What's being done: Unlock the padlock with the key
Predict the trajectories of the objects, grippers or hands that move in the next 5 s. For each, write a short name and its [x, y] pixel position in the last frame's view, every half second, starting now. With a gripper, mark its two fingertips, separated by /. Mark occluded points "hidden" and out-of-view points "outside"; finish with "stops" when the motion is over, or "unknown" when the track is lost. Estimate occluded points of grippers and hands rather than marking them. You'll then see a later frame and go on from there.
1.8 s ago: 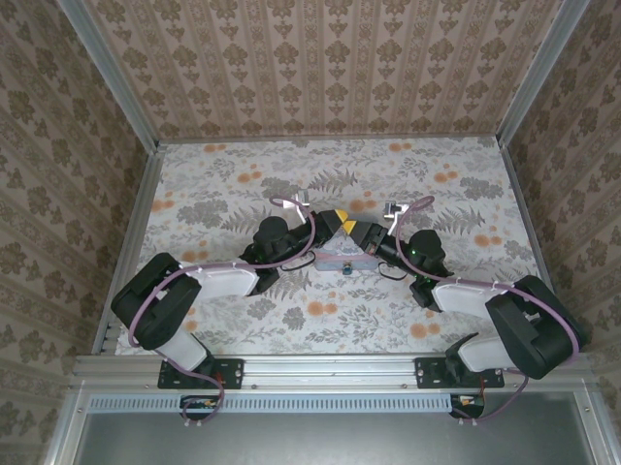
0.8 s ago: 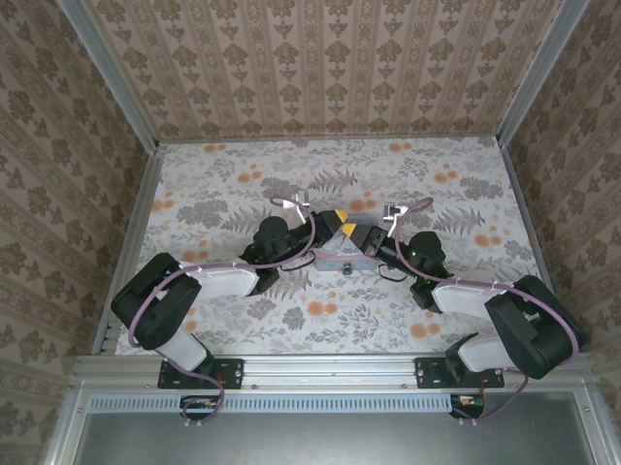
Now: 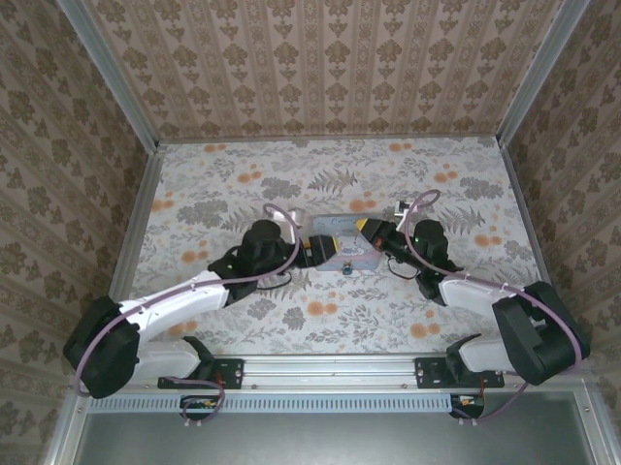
light blue tin box: [346, 242] [346, 242] [346, 241] [346, 239] [347, 236] [350, 233] stops
robot's left gripper: [320, 246]/[336, 244] [333, 287]/[348, 289] [336, 276]/[352, 281] [342, 269]/[357, 274] [342, 264]/[358, 269] [342, 259]/[358, 264] [344, 255]/[358, 257] [348, 255]/[364, 258] [350, 254]/[363, 254] [354, 259]/[366, 260] [353, 258]/[365, 258]

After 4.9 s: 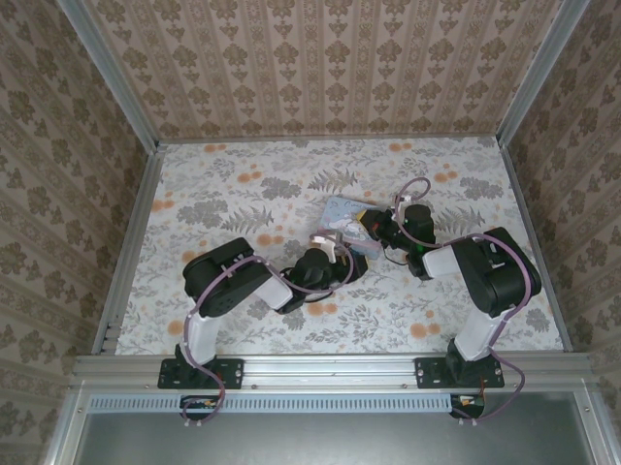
light blue tin box: [350, 229] [350, 228] [350, 227] [350, 226] [346, 224] [339, 222] [340, 227] [343, 235] stops
robot's left gripper: [354, 259]/[366, 259] [351, 255]/[362, 254] [350, 253]/[358, 252] [350, 253]/[352, 252] [343, 247]/[345, 246] [336, 249]/[337, 248] [337, 248]/[338, 247] [337, 261]/[338, 260] [340, 266]/[341, 265] [343, 260]/[344, 259] [343, 260]/[344, 259]
robot's right gripper: [357, 217]/[358, 217] [356, 217]/[356, 217] [356, 216]/[356, 217] [356, 216]/[356, 217] [361, 217]/[362, 217] [368, 257]/[368, 258] [360, 282]/[361, 282] [357, 276]/[357, 277] [361, 268]/[361, 268] [360, 274]/[360, 274] [363, 274]/[363, 275]

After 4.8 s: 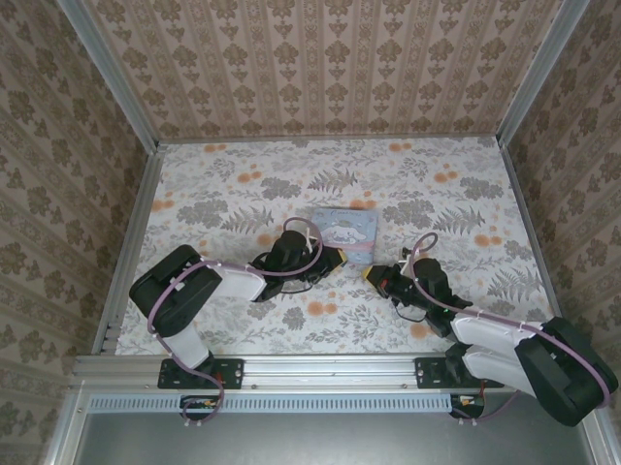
light blue tin box: [344, 235] [343, 234] [343, 233] [343, 233] [343, 232] [343, 232] [343, 232] [341, 229] [338, 226] [337, 223] [336, 220]
robot's left gripper: [343, 260]/[344, 259] [342, 259]/[343, 258] [343, 257]/[344, 256] [343, 257]/[344, 256] [343, 257]/[344, 256] [343, 257]/[344, 256] [343, 255]/[344, 253] [347, 246]/[348, 245] [343, 249]/[344, 248] [343, 247]/[344, 245] [343, 244]/[343, 243]
robot's right gripper: [363, 273]/[363, 273] [358, 273]/[359, 274] [353, 268]/[353, 269] [352, 265]/[352, 266] [352, 264]/[352, 265] [352, 263]/[352, 263] [352, 261]/[352, 261] [355, 252]/[355, 253] [353, 253]/[353, 254] [352, 249]/[352, 250] [351, 247]/[351, 247]

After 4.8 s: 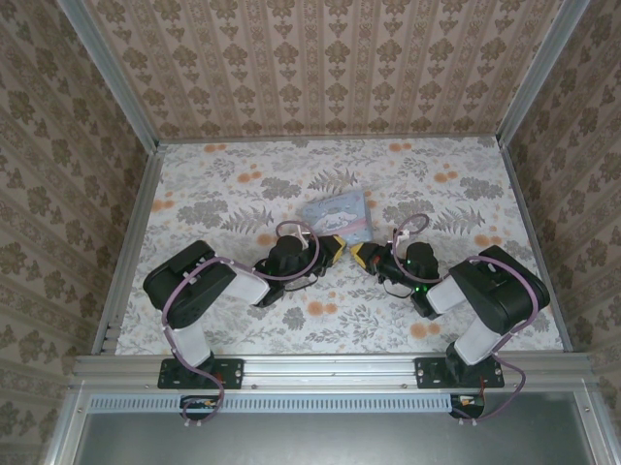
robot's left gripper: [344, 246]/[344, 245] [341, 241]/[342, 240] [342, 244]/[342, 242] [339, 240]/[339, 239] [341, 240]/[341, 239] [340, 241]/[340, 240] [342, 239]/[342, 237] [341, 244]/[341, 243] [341, 253]/[341, 252] [338, 257]/[339, 256] [336, 260]/[337, 259]
robot's right gripper: [352, 249]/[352, 249] [349, 244]/[349, 244] [349, 246]/[350, 247] [346, 241]/[347, 242] [348, 242]/[348, 242] [347, 242]/[347, 242] [345, 238]/[346, 238] [344, 242]/[346, 247] [349, 243]/[356, 255] [352, 273]/[366, 271] [352, 281]/[367, 273]

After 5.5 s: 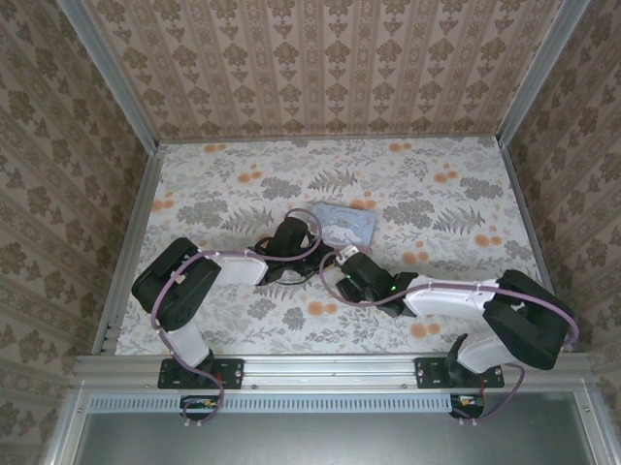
robot's right gripper: [343, 282]/[358, 272] [338, 272]/[351, 263] [342, 267]/[343, 267] [335, 267]/[344, 265] [339, 264]/[350, 261] [342, 272]/[352, 267] [338, 267]/[345, 262] [339, 263]/[341, 262] [336, 263]/[338, 263] [331, 257]/[342, 260] [333, 256]/[345, 260]

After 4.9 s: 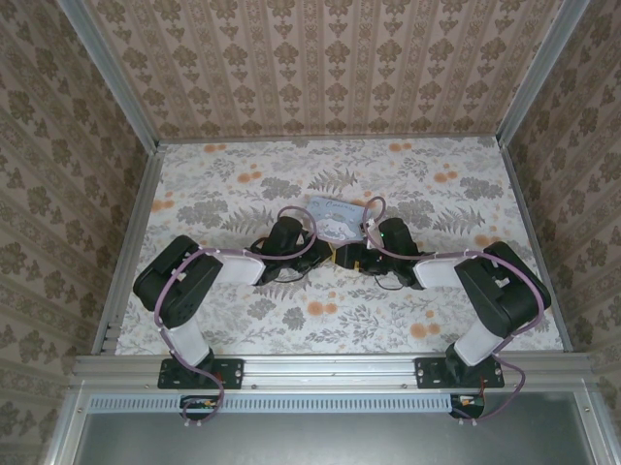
small blue padlock: hidden hidden hidden [335, 239] [335, 240] [336, 240] [337, 240] [340, 241] [344, 241] [348, 238] [352, 235]
small silver keys: hidden hidden hidden [336, 255] [335, 255] [334, 255] [335, 255] [337, 255] [339, 254] [343, 248] [348, 246]
robot's left gripper: [331, 255]/[332, 254] [321, 269]/[335, 258] [299, 256]/[317, 242] [291, 243]/[309, 230] [291, 243]/[308, 229] [290, 235]/[309, 223] [289, 223]/[315, 222] [288, 224]/[316, 228] [292, 223]/[320, 229] [298, 222]/[325, 228] [304, 221]/[330, 226]
robot's right gripper: [333, 257]/[345, 261] [340, 233]/[352, 239] [346, 237]/[357, 242] [335, 244]/[345, 247] [335, 245]/[339, 246] [336, 244]/[337, 245] [339, 246]/[340, 246] [341, 246]/[342, 246] [345, 245]/[345, 245] [350, 241]/[350, 241] [356, 237]/[356, 238]

